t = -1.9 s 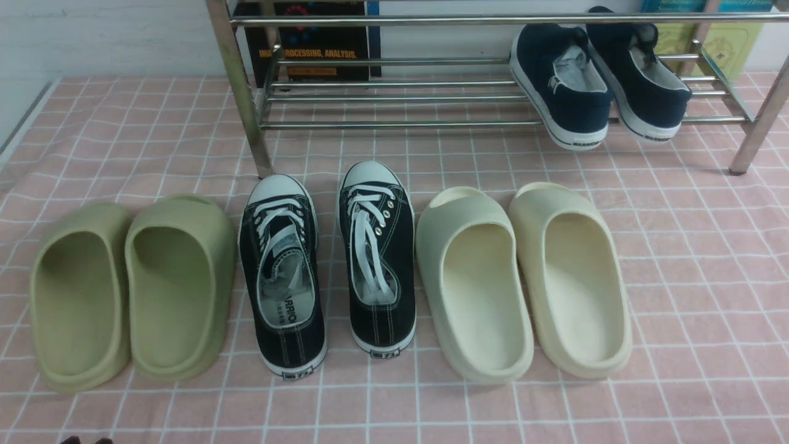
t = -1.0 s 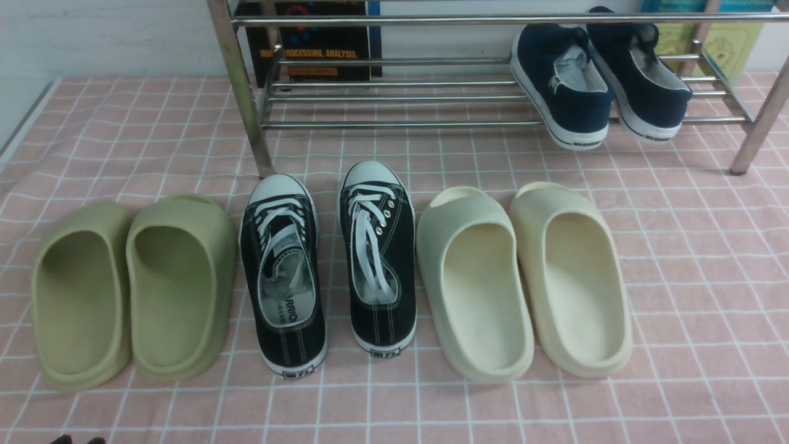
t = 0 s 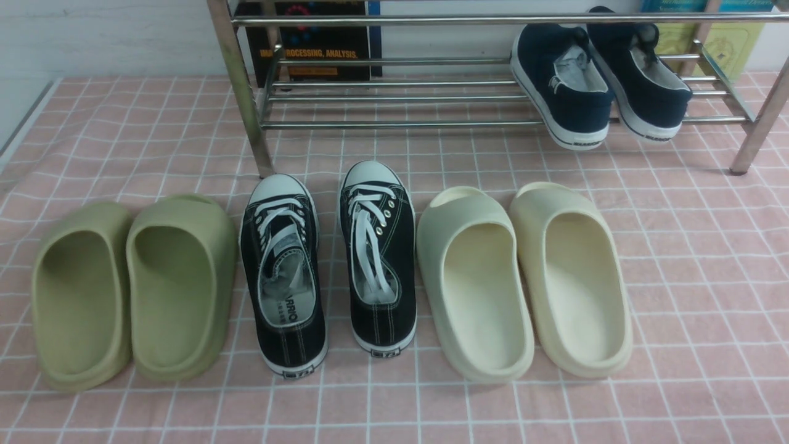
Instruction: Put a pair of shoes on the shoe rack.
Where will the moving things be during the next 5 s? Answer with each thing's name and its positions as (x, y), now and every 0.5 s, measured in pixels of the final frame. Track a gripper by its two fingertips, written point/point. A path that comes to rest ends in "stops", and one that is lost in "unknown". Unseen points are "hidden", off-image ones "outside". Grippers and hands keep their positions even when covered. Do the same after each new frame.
black canvas sneaker: (284, 276) (284, 276) (284, 276) (284, 276) (284, 276) (284, 276) (284, 276) (288, 275) (316, 190) (344, 130) (358, 98)
robot's left gripper: outside outside outside (120, 296)/(120, 296) (134, 290)/(136, 291) (225, 290)/(229, 290) (247, 299)/(276, 298) (270, 304)/(285, 303) (292, 199)/(293, 199) (331, 137)/(332, 136) (342, 102)/(343, 102)

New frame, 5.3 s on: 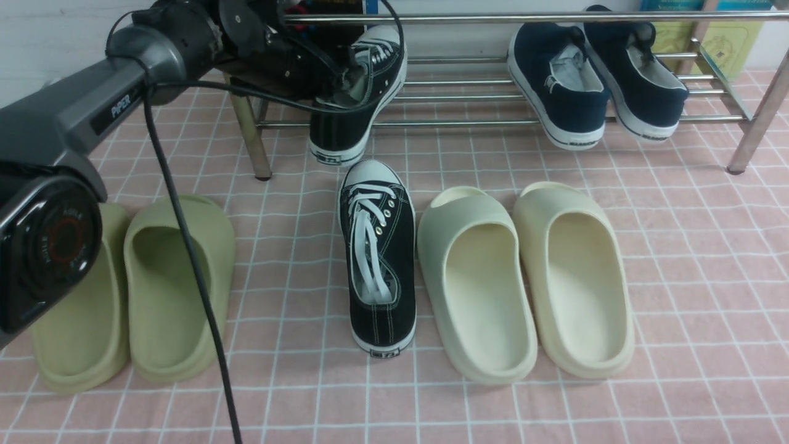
black canvas sneaker: (378, 259) (378, 259) (378, 259) (378, 259) (378, 259) (378, 259) (378, 259) (378, 259) (378, 259) (378, 259) (401, 217)
robot's left gripper: (338, 87)/(347, 85) (351, 106)/(382, 92) (365, 112)/(393, 99) (354, 111)/(380, 104) (449, 155)/(449, 155) (397, 147)/(397, 147) (376, 136)/(376, 136) (344, 39)/(346, 40) (358, 227)/(382, 230) (365, 281)/(423, 283) (393, 287)/(395, 287)

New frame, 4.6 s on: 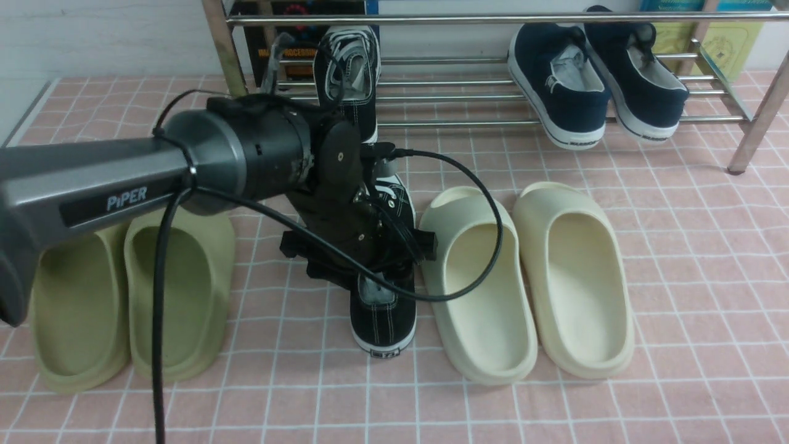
black canvas sneaker: (378, 259) (407, 207) (436, 155) (465, 102) (427, 90) (421, 86) (422, 89) (423, 91) (423, 91) (422, 94) (422, 98)
robot's left gripper: (372, 286)/(421, 287) (396, 272)/(398, 272) (414, 180)/(416, 180) (467, 105)/(469, 105) (438, 87)/(440, 86) (435, 91)/(436, 91) (440, 86)/(442, 85) (412, 99)/(447, 85) (432, 23)/(451, 21) (463, 91)/(463, 91) (436, 128)/(436, 128)

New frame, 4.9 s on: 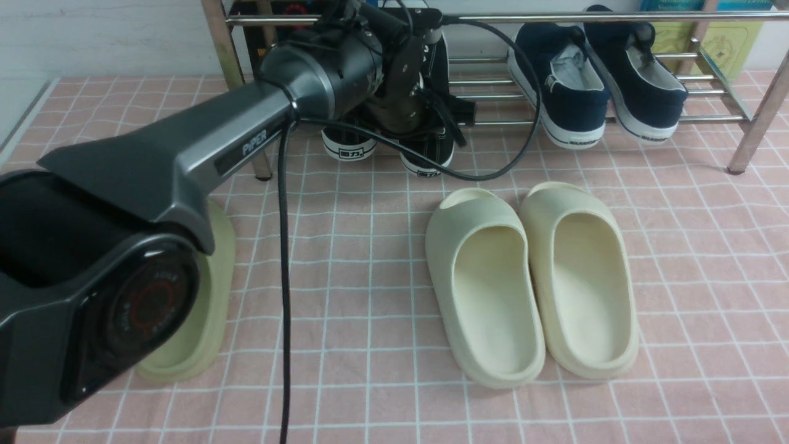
robot's left gripper: (440, 133)/(440, 133) (427, 81)/(427, 81) (489, 140)/(490, 140) (436, 150)/(437, 151) (428, 126)/(430, 126) (364, 104)/(366, 104) (267, 96)/(270, 97) (45, 329)/(48, 330) (18, 385)/(21, 386) (33, 387)/(37, 388) (8, 333)/(14, 334)

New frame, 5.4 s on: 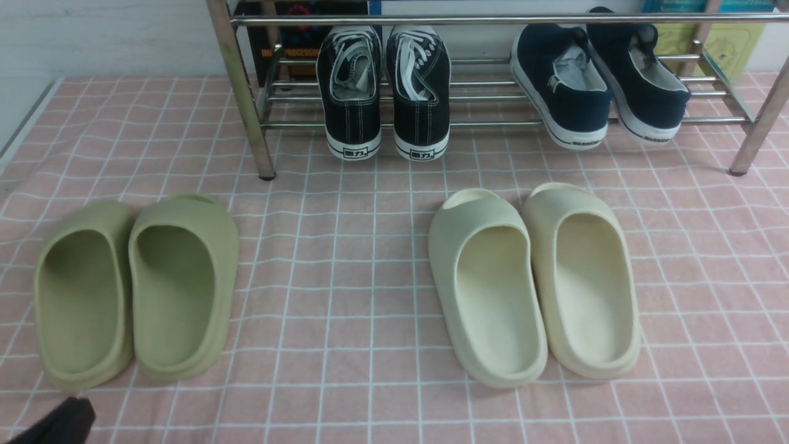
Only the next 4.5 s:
robot's left gripper: (60, 402)/(65, 402) outside outside stops

